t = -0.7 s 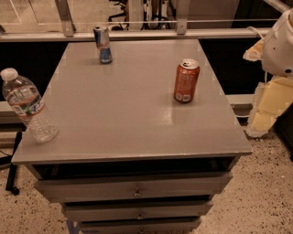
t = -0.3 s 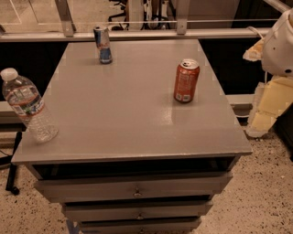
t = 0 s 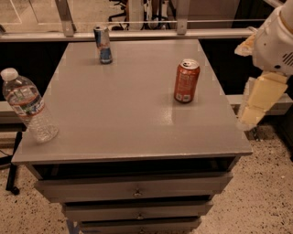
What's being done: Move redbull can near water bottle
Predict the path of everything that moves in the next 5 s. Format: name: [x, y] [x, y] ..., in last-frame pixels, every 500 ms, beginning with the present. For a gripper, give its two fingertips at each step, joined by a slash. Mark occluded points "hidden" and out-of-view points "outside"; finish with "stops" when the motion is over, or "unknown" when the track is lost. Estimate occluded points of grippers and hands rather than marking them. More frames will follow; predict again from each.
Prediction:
robot gripper: [243, 127]/[236, 51] [199, 104]/[197, 34] [171, 92]/[173, 25] [151, 85]/[157, 19] [133, 76]/[147, 19] [120, 68]/[135, 25] [109, 62]/[121, 27] [100, 57]/[109, 29] [91, 50]/[102, 30] [95, 44]/[102, 33] [95, 42]/[101, 31]

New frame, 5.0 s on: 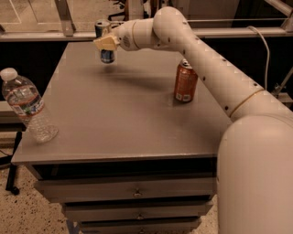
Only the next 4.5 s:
blue and silver Red Bull can: [105, 42] [92, 47] [77, 59] [65, 75] [62, 89] [60, 99] [59, 102] [57, 102] stops
robot gripper: [95, 42]/[101, 31] [83, 51]/[90, 35] [68, 68]/[75, 44] [56, 85]/[62, 57] [55, 99]/[60, 70] [54, 109]/[58, 80] [52, 111]/[56, 82] [53, 116]/[55, 81] [60, 127]/[54, 75] [80, 121]/[77, 66]

